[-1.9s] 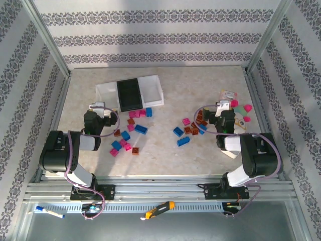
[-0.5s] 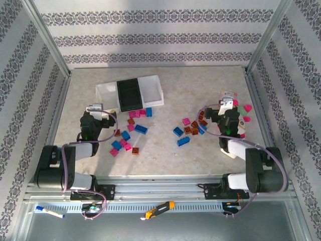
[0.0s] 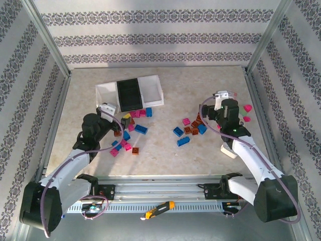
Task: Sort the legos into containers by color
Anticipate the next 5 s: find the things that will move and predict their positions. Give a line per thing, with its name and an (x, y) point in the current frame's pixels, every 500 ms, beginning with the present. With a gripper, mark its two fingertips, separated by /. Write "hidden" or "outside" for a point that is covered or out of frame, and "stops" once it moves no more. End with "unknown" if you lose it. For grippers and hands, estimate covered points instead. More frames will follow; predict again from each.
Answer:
brown square lego brick: (201, 113) hidden (201, 113) (200, 113) (196, 110) hidden (151, 97) stops
robot's left gripper: (112, 105)/(128, 114) (140, 117)/(151, 130) (149, 118)/(159, 132) (150, 116)/(160, 130) (149, 116)/(160, 129) (140, 117)/(153, 129) (127, 119)/(143, 127) (116, 123)/(134, 121) (125, 126)/(134, 123) (125, 129)/(133, 126) (128, 128)/(133, 126)
robot's right gripper: (203, 104)/(222, 102) (195, 109)/(213, 110) (197, 107)/(211, 111) (198, 110)/(204, 113) (197, 109)/(201, 111) (162, 89)/(167, 89) (150, 90)/(158, 89) (152, 89)/(168, 87) (159, 99)/(175, 96) stops

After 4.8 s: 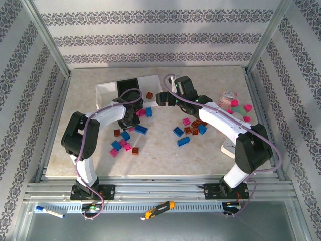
pink square lego brick: (130, 128) (130, 128) (130, 128) (122, 118) (112, 106) (106, 99) stops
long blue lego brick: (141, 130) (143, 130) (145, 130) (145, 130) (145, 130) (145, 130) hidden hidden hidden (130, 89) hidden
robot's left gripper: (128, 128)/(133, 126) (126, 128)/(134, 125) (128, 129)/(132, 127) (120, 111)/(124, 109) (103, 99)/(108, 96) (96, 101)/(112, 93) (94, 123)/(110, 114) (95, 128)/(111, 117) (95, 127)/(111, 117) (97, 131)/(113, 121) (98, 134)/(113, 124)
robot's right gripper: (160, 97)/(175, 94) (160, 97)/(175, 94) (160, 96)/(176, 94) (154, 99)/(170, 96) (150, 102)/(165, 98) (143, 121)/(154, 110) (141, 133)/(148, 121) (144, 133)/(147, 127) (145, 130)/(147, 127) (133, 95)/(136, 93) (130, 95)/(136, 92)

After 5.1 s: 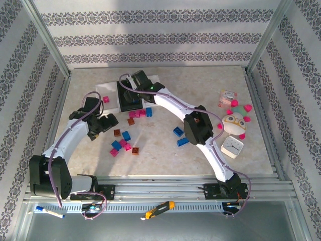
brown square lego brick: (117, 133) (117, 133) (116, 133) (120, 123) (131, 102) (144, 90) hidden (147, 89) stops
robot's left gripper: (99, 134)/(114, 124) (107, 132)/(120, 127) (112, 134)/(120, 132) (115, 127)/(119, 126) (134, 96)/(138, 95) (143, 83)/(150, 81) (142, 86)/(158, 86) (151, 109)/(165, 117) (144, 127)/(156, 139) (143, 130)/(154, 144) (141, 131)/(152, 144)
robot's right gripper: (128, 95)/(138, 91) (141, 100)/(154, 95) (146, 107)/(159, 102) (147, 101)/(160, 97) (158, 106)/(173, 102) (169, 106)/(184, 104) (183, 105)/(200, 107) (186, 118)/(203, 119) (171, 128)/(182, 125) (170, 132)/(179, 127) (173, 131)/(177, 129)

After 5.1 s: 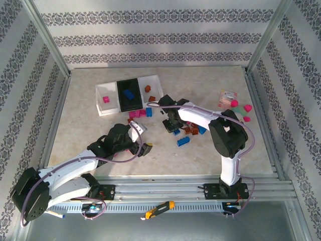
blue lego brick: (175, 130) hidden (131, 96) (130, 101) (130, 101) (130, 101) (130, 101) (130, 101) (130, 101) (130, 101) hidden
robot's left gripper: (139, 131)/(151, 144) (124, 127)/(140, 136) (113, 131)/(131, 133) (106, 136)/(125, 133) (105, 141)/(123, 135) (116, 149)/(131, 145) (127, 155)/(139, 154) (132, 153)/(141, 153) (136, 150)/(141, 150) (152, 119)/(157, 119) (155, 94)/(159, 94)
robot's right gripper: (171, 129)/(175, 127) (140, 96)/(144, 95) (127, 88)/(131, 87) (121, 89)/(133, 84) (134, 104)/(146, 97) (154, 130)/(167, 124) (167, 132)/(181, 128) (169, 133)/(183, 129) (170, 133)/(184, 128) (177, 128)/(192, 125) (181, 127)/(197, 125)

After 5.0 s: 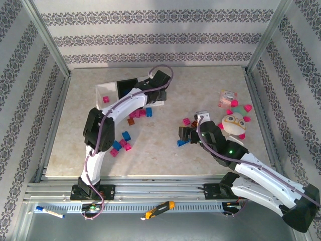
blue lego brick: hidden (202, 129) (202, 129) (202, 129) (202, 129) (202, 131) (203, 131) (202, 135) (201, 140) (201, 145) (201, 145)
brown square lego brick: (195, 125) (195, 125) (195, 125) (195, 125) (195, 125) (196, 126) (197, 126) hidden hidden hidden (198, 132)
robot's left gripper: (155, 94)/(159, 94) (153, 92)/(158, 91) (146, 92)/(161, 93) (151, 117)/(167, 126) (164, 133)/(177, 148) (165, 132)/(178, 147) (164, 133)/(177, 148) (159, 132)/(173, 147) (157, 132)/(172, 145) stops
robot's right gripper: (181, 127)/(196, 125) (190, 131)/(205, 129) (194, 133)/(209, 133) (202, 129)/(215, 134) (200, 122)/(210, 128) (199, 126)/(207, 131) (200, 126)/(207, 130) (202, 124)/(207, 128) (199, 128)/(207, 132) (197, 132)/(209, 137) (200, 141)/(211, 148)

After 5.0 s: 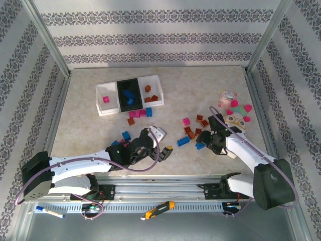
blue lego brick: (201, 145) (200, 144) (199, 144) hidden hidden hidden (126, 100) stops
robot's left gripper: (155, 133)/(170, 146) (155, 134)/(170, 147) (148, 135)/(163, 147) (134, 132)/(151, 144) (119, 125)/(137, 132) (112, 127)/(130, 130) (103, 137)/(121, 131) (107, 155)/(119, 147) (109, 160)/(120, 153) (107, 158)/(116, 151) (109, 155)/(113, 152)
robot's right gripper: (200, 141)/(211, 148) (198, 142)/(206, 148) (197, 140)/(201, 143) (166, 118)/(171, 118) (137, 100)/(141, 100) (123, 89)/(133, 89) (136, 97)/(149, 95) (152, 118)/(165, 116) (149, 116)/(162, 114) stops

